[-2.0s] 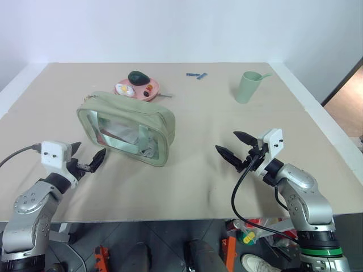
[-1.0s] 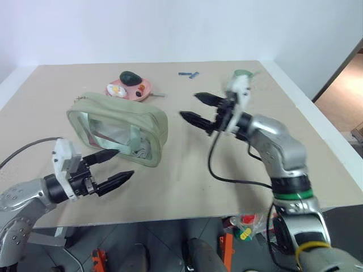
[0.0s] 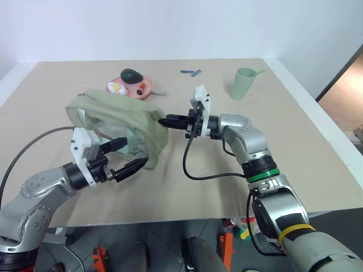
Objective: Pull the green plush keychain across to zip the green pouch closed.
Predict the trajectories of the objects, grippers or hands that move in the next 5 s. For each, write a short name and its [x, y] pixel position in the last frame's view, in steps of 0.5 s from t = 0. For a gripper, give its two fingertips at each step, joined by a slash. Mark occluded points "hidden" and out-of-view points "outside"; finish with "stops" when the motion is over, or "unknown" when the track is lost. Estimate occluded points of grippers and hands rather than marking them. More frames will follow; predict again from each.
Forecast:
green pouch with clear window: [117, 128] [146, 127] [153, 127] [152, 126] [151, 126] [159, 135] [172, 135] [172, 136] stops
green plush keychain: hidden [110, 100] [113, 100] [112, 99] [111, 100] [101, 126] [118, 125] [118, 125] [118, 125] [118, 124] [119, 105]
left gripper: [127, 141]/[149, 159] [138, 138]/[155, 158] [144, 137]/[159, 158] [146, 138]/[158, 162] [146, 139]/[159, 162] [150, 141]/[163, 163] [147, 131]/[163, 151] [117, 125]/[135, 135] [98, 124]/[117, 126] [110, 123]/[121, 130] [112, 101]/[115, 104]
right gripper: [164, 116]/[158, 121] [190, 107]/[187, 120] [204, 88]/[192, 110] [192, 115]/[176, 134] [188, 125]/[181, 129] [203, 123]/[196, 129] [217, 126]/[209, 131] [218, 130]/[210, 134] [218, 133]/[210, 137] stops

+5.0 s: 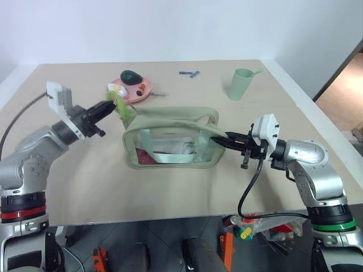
green pouch with clear window: [173, 138] [174, 138] [175, 138] [176, 138] [176, 137] [177, 137] [183, 137] [183, 137] [193, 133] stops
green plush keychain: [119, 105] [146, 111] [163, 113] [160, 111] [159, 110] [160, 109] [165, 110] [164, 108] [197, 81] [257, 92] hidden
left gripper: [112, 101]/[115, 104] [139, 105]/[142, 110] [147, 106]/[155, 117] [119, 107]/[133, 123] [129, 125]/[138, 135] [135, 127]/[139, 129] [140, 128]/[143, 130] [140, 128]/[144, 130] [149, 122]/[153, 125] [149, 123]/[153, 125] [149, 122]/[156, 126]
right gripper: [220, 133]/[211, 138] [220, 134]/[212, 138] [221, 134]/[212, 139] [221, 133]/[212, 138] [219, 126]/[210, 135] [213, 93]/[202, 125] [167, 95]/[161, 126] [169, 109]/[167, 114] [205, 80]/[202, 87] [258, 101]/[254, 106] [245, 138]/[237, 143]

